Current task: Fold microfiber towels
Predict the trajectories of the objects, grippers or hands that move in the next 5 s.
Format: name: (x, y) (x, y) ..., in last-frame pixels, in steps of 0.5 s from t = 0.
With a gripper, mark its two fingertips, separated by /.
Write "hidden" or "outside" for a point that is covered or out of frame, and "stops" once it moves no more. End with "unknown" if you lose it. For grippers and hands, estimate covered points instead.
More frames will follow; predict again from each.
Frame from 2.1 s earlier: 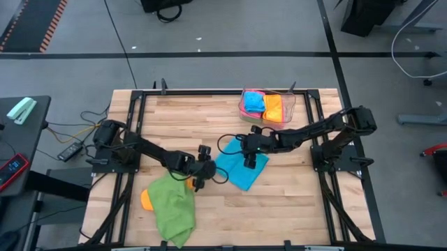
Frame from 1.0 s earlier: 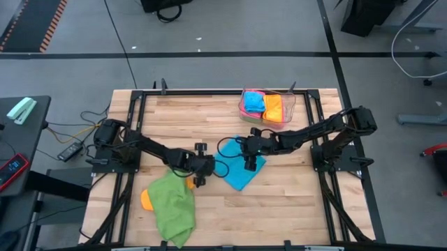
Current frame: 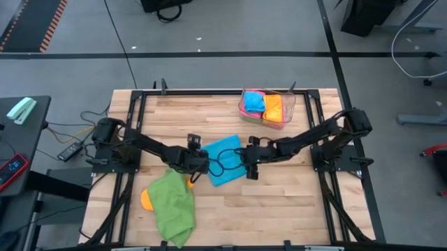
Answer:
blue microfiber towel: (225, 160) (228, 167) (232, 173) (233, 176) (233, 176) (233, 176) (233, 176) (233, 181) (233, 188) (233, 185) (233, 183)
robot's left gripper: (200, 145)/(198, 152) (202, 149)/(203, 157) (205, 168)/(203, 175) (205, 188)/(200, 194) (210, 187)/(205, 193) (212, 185)/(207, 191) (212, 187)/(209, 190) (210, 190)/(210, 191) (213, 200)/(212, 202) (215, 188)/(215, 189) (216, 178)/(216, 179)
robot's right gripper: (240, 163)/(241, 155) (244, 169)/(246, 161) (248, 192)/(250, 184) (245, 200)/(244, 190) (251, 206)/(248, 197) (249, 201)/(246, 193) (248, 198)/(247, 195) (248, 199)/(247, 197) (248, 213)/(247, 211) (250, 201)/(250, 199) (250, 191)/(250, 189)

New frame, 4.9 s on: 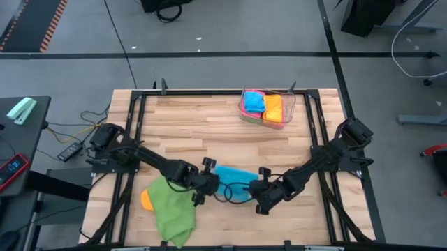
blue microfiber towel: (233, 183) (234, 181) (234, 180) (235, 179) (235, 178) (235, 177) (235, 177) (235, 177) (237, 176) stops
robot's left gripper: (216, 181)/(215, 181) (217, 168)/(217, 170) (218, 164)/(217, 165) (220, 163)/(220, 164) (220, 160)/(220, 161) (220, 159)/(220, 160) (221, 158)/(221, 160) (220, 153)/(219, 159) (225, 157)/(224, 165) (225, 162)/(224, 168) (223, 162)/(222, 166)
robot's right gripper: (251, 193)/(251, 191) (250, 188)/(251, 187) (250, 188)/(251, 186) (252, 186)/(253, 184) (253, 182)/(254, 180) (256, 180)/(257, 178) (256, 179)/(257, 177) (259, 180)/(262, 173) (258, 176)/(262, 168) (258, 175)/(262, 167) (267, 172)/(270, 164)

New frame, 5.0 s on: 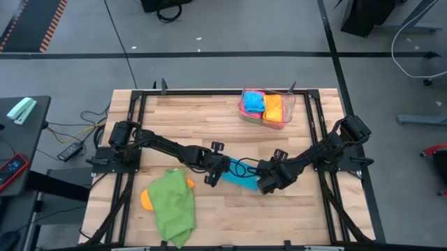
blue microfiber towel: (239, 174) (239, 173) (239, 173) (239, 173) (239, 173) (236, 176) (232, 179) (228, 183) (226, 185) (224, 189) (222, 192)
robot's left gripper: (223, 162)/(222, 166) (224, 162)/(223, 167) (225, 166)/(223, 175) (230, 171)/(228, 180) (226, 176)/(225, 184) (217, 181)/(215, 188) (216, 189)/(213, 197) (218, 194)/(215, 202) (221, 195)/(218, 203) (214, 198)/(211, 206) (213, 203)/(208, 211)
robot's right gripper: (267, 172)/(270, 164) (263, 170)/(266, 162) (255, 172)/(258, 163) (257, 171)/(259, 163) (264, 166)/(265, 160) (261, 170)/(262, 165) (252, 187)/(253, 181) (248, 193)/(248, 187) (248, 193)/(249, 188) (235, 208)/(235, 202) (235, 209)/(234, 203)

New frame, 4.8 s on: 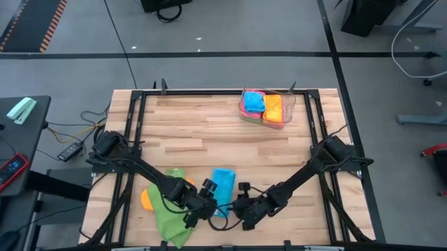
robot's left gripper: (213, 202)/(209, 210) (212, 201)/(208, 209) (208, 202)/(205, 209) (208, 202)/(205, 209) (204, 206)/(201, 213) (198, 209)/(196, 215) (208, 193)/(207, 199) (213, 191)/(213, 193) (219, 193)/(219, 195) (217, 197)/(217, 198) (216, 196)/(216, 196)
robot's right gripper: (233, 209)/(232, 204) (234, 215)/(231, 207) (230, 218)/(224, 209) (226, 215)/(221, 209) (224, 211)/(224, 210) (223, 213)/(223, 213) (224, 215)/(224, 214) (227, 215)/(227, 215) stops

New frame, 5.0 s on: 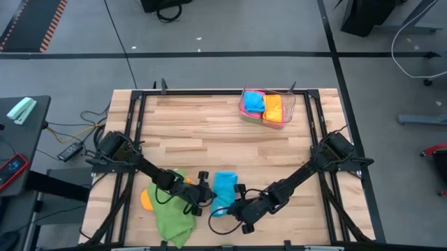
blue microfiber towel: (223, 194) (223, 191) (224, 190) (225, 190) (225, 188) (225, 187) (225, 185) (225, 185) (224, 184) stops
robot's left gripper: (216, 196)/(216, 196) (216, 196)/(216, 196) (217, 196)/(216, 197) (216, 185)/(216, 186) (215, 195)/(215, 195) (215, 196)/(215, 197) (214, 190)/(213, 195) (216, 193)/(214, 206) stops
robot's right gripper: (228, 212)/(228, 211) (227, 206)/(227, 205) (229, 199)/(229, 199) (230, 197)/(231, 197) (231, 196)/(231, 195) (230, 191)/(230, 191) (229, 189)/(229, 188) (229, 189)/(229, 188) (229, 186)/(229, 186) (230, 179)/(231, 178) (226, 175)/(226, 174)

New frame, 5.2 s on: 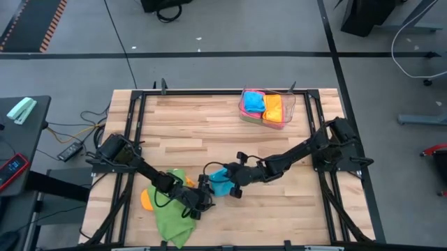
robot's right gripper: (224, 174)/(224, 174) (224, 171)/(224, 171) (223, 171)/(224, 170) (223, 173)/(225, 166) (224, 172)/(225, 163) (219, 191)/(218, 182) (213, 183)/(212, 175) (213, 180)/(212, 173) stops

